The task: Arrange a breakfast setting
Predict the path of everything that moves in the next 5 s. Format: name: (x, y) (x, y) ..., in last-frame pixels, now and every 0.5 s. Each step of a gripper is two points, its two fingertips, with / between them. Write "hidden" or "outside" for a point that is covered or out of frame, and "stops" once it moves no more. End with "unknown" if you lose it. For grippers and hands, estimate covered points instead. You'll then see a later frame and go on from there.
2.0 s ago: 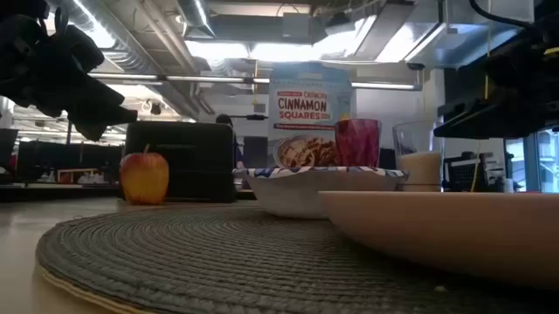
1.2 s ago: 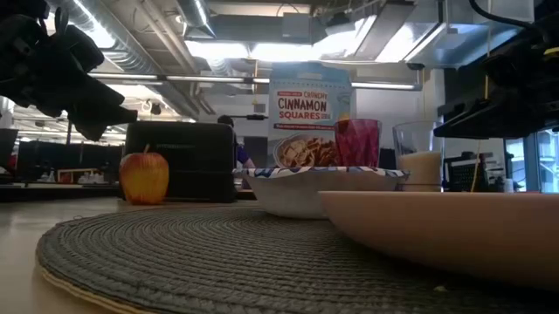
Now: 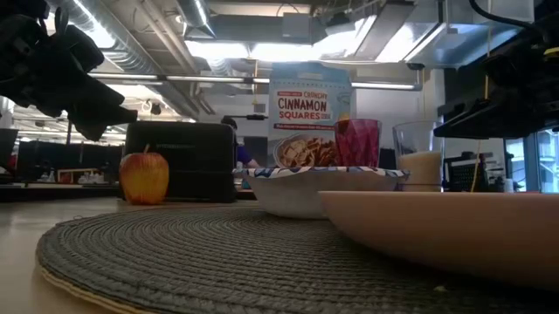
robot's left gripper: (136, 120)/(124, 105) (136, 120)/(124, 105) (136, 120)/(124, 105) (149, 95)/(142, 74) outside outside outside outside outside outside outside
robot's right gripper: (448, 137)/(438, 138) (447, 136)/(438, 137) (440, 30)/(431, 46) outside outside outside (378, 17)/(379, 16) (384, 63)/(386, 59) (380, 113)/(380, 117) (361, 150)/(362, 153) (355, 156)/(352, 163)

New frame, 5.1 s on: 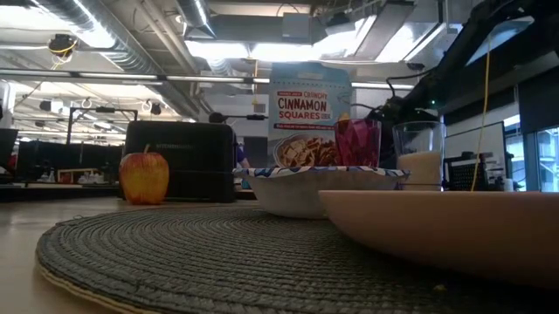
Cinnamon Squares cereal box: (310, 129) (310, 129) (303, 129) (300, 129) (297, 127) (288, 122) (286, 117) (294, 82) (306, 32) (317, 0) (309, 0)
pale pink plate: (472, 237) (472, 237) (446, 236) (441, 235) stops
robot's right gripper: (354, 156)/(350, 164) (339, 161)/(336, 166) (330, 169)/(325, 173) (328, 167)/(325, 170) (326, 163)/(323, 165) (322, 152)/(320, 154) (322, 149)/(319, 151) (322, 120)/(320, 122) (334, 62)/(331, 64) (351, 3)/(347, 7) (359, 12)/(356, 11)

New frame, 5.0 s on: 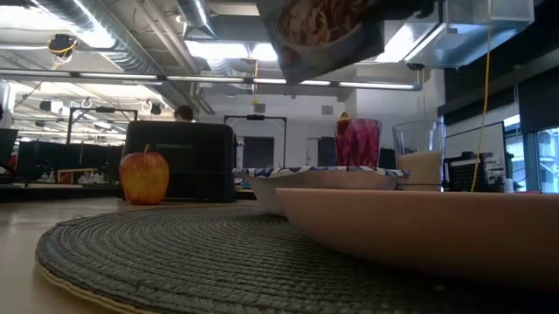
Cinnamon Squares cereal box: (309, 0) (349, 0) (381, 13) (386, 19) (402, 24) (407, 33) (403, 38) (401, 39) (399, 38) (398, 38) (395, 38)
robot's right gripper: (359, 12)/(356, 11) (407, 2)/(403, 3) (442, 25)/(437, 25) (452, 39)/(445, 36) (465, 24)/(457, 21) (469, 40)/(457, 37) (462, 42)/(450, 38) (458, 25)/(448, 20) (453, 32)/(441, 27) (444, 38)/(432, 33) (436, 36)/(425, 30)

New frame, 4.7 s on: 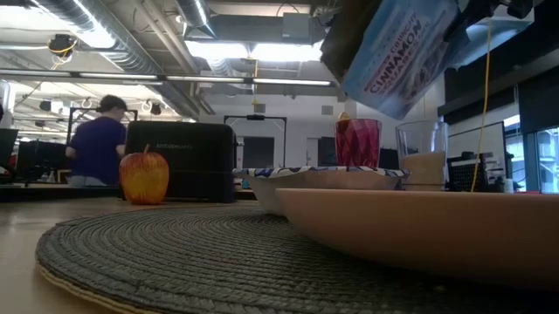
Cinnamon Squares cereal box: (397, 37) (393, 39) (386, 33) (382, 31) (378, 31) (378, 33) (380, 37) (381, 37) (390, 35) (380, 35) (377, 36)
robot's right gripper: (442, 36)/(430, 31) (434, 42)/(422, 36) (424, 36)/(412, 29) (413, 24)/(403, 15) (414, 28)/(403, 19) (417, 30)/(406, 21) (419, 31)/(408, 23) (421, 32)/(409, 24) (421, 32)/(410, 24) (418, 30)/(406, 22) (414, 32)/(403, 24)

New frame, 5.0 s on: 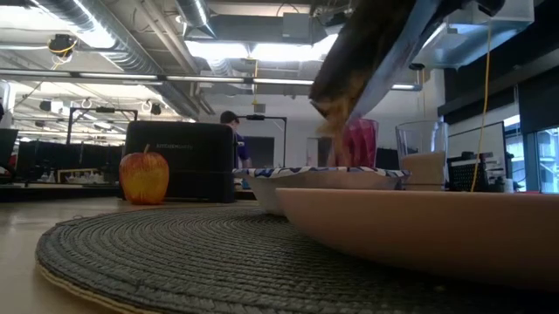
Cinnamon Squares cereal box: (377, 36) (378, 37) (379, 37) (379, 38) (378, 38) (374, 37) (372, 37) (368, 33) (359, 16) (344, 0) (324, 14)
robot's right gripper: (414, 32)/(403, 24) (413, 32)/(402, 24) (413, 32)/(401, 24) (413, 32)/(402, 24) (413, 32)/(402, 24) (413, 32)/(402, 24) (411, 30)/(404, 26) (411, 30)/(404, 26) outside outside (362, 34)/(360, 36)

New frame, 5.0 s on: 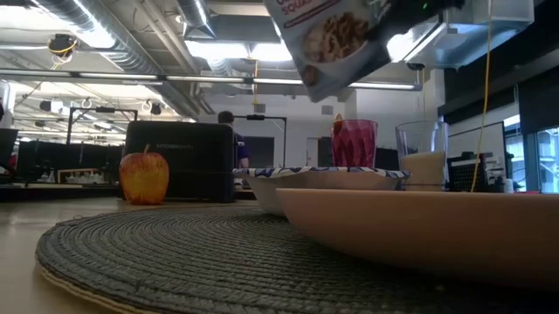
Cinnamon Squares cereal box: (324, 14) (325, 64) (324, 105) (313, 121) (301, 121) (304, 123) (307, 126) (310, 126) stops
robot's right gripper: (362, 34)/(360, 36) (352, 81)/(351, 82) (362, 122)/(361, 123) (354, 140)/(353, 142) (336, 151)/(335, 152) (339, 171)/(338, 172) (340, 166)/(337, 168) (341, 149)/(338, 151) (351, 169)/(347, 171) (353, 151)/(348, 151) (371, 162)/(367, 160)

